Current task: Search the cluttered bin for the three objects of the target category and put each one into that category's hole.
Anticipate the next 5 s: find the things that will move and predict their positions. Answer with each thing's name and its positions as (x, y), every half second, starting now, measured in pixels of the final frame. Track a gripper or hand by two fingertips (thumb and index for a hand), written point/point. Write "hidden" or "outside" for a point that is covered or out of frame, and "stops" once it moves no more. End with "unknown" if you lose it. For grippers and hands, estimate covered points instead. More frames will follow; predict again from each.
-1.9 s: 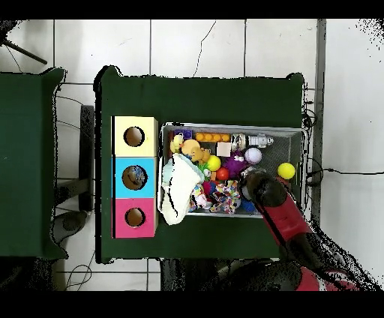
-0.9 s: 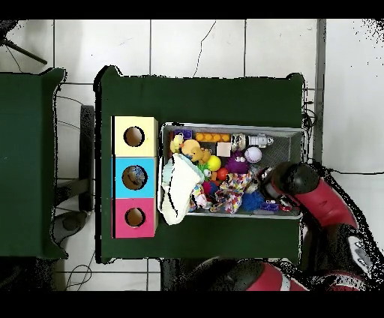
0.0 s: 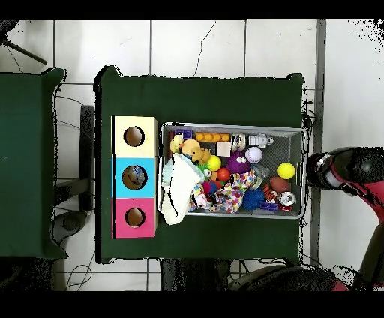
yellow ball: (286, 171) (286, 171) (281, 168) (282, 166) (285, 166) hidden hidden (286, 166) (284, 167) (281, 168) (279, 168)
gripper: (319, 171)/(319, 171) (298, 177)/(298, 177) (284, 180)/(284, 180) (267, 181)/(267, 181) (261, 184)/(261, 184) (267, 182)/(267, 182) (276, 175)/(276, 175) (283, 172)/(283, 172) (281, 173)/(281, 173) (275, 172)/(275, 172) (266, 172)/(266, 172)

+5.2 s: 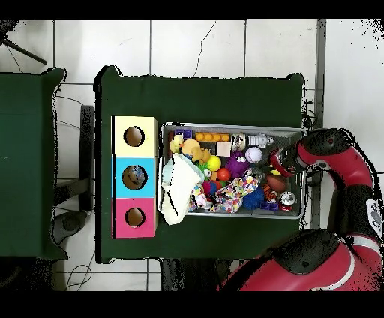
clear crushed plastic bottle: (256, 176) (256, 176) (256, 176) (256, 176) (256, 176) (254, 176) (254, 176) (258, 174) (267, 166) (270, 162) (270, 161)
yellow ball: (278, 168) (278, 168) (278, 168) (278, 169) (278, 170) (278, 171) hidden (278, 168) (285, 160) hidden hidden
brown toy football: (277, 183) (277, 183) (277, 183) (277, 183) (277, 185) (279, 186) (279, 186) (278, 184) (283, 178) stops
gripper: (264, 171)/(264, 171) (259, 164)/(266, 171) (260, 164)/(267, 171) (259, 164)/(266, 172) (260, 172)/(266, 179) (256, 177)/(262, 184) (252, 176)/(258, 184) (258, 170)/(263, 177) (271, 152)/(278, 158) (271, 145)/(279, 150) (271, 143)/(281, 148)

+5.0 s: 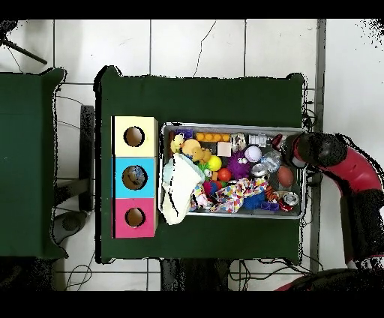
gripper: (271, 144)/(280, 148) (272, 143)/(282, 147) (273, 144)/(284, 147) (273, 148)/(283, 151) (271, 149)/(281, 154) (272, 148)/(281, 154) (271, 148)/(280, 153) (271, 147)/(280, 153) (271, 147)/(280, 153) (271, 149)/(280, 154) (271, 154)/(281, 158)

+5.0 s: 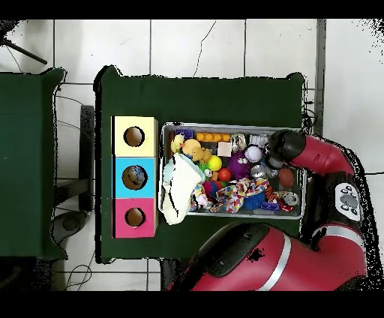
gripper: (271, 154)/(281, 158) (282, 158)/(283, 158) (283, 159)/(283, 159) (283, 159)/(283, 159) (285, 165)/(285, 165) (293, 173)/(293, 173) (304, 179)/(304, 179) (306, 178)/(306, 178) (306, 177)/(306, 177) (298, 174)/(298, 174) (293, 175)/(293, 175)

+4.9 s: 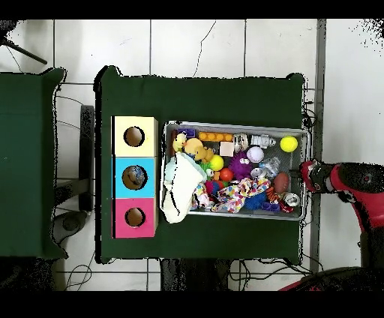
gripper: (293, 175)/(293, 175) (293, 174)/(293, 174) (293, 172)/(293, 172) (293, 172)/(293, 172) (292, 174)/(292, 174) (308, 177)/(308, 177) (323, 175)/(323, 175) (307, 179)/(307, 179) (299, 184)/(299, 184) (299, 184)/(299, 184) (304, 187)/(304, 187)

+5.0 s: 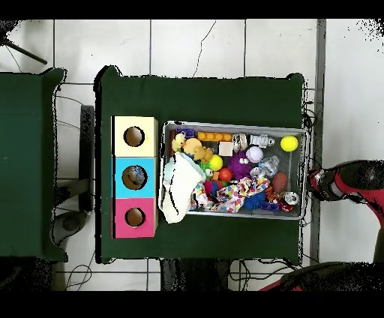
green plastic bowl: hidden hidden (32, 39) (9, 124) (0, 187) (0, 197) stops
human hand: outside outside (50, 22)/(58, 29) (17, 109)/(35, 117) (0, 177)/(4, 185) outside outside outside outside outside outside
gripper: (308, 187)/(308, 187) (318, 179)/(318, 179) (316, 178)/(316, 178) (297, 180)/(297, 180) (291, 183)/(291, 183) (313, 183)/(313, 183) (321, 174)/(321, 174) (308, 170)/(308, 170) (293, 173)/(293, 173) (285, 170)/(285, 170) (277, 170)/(277, 170)

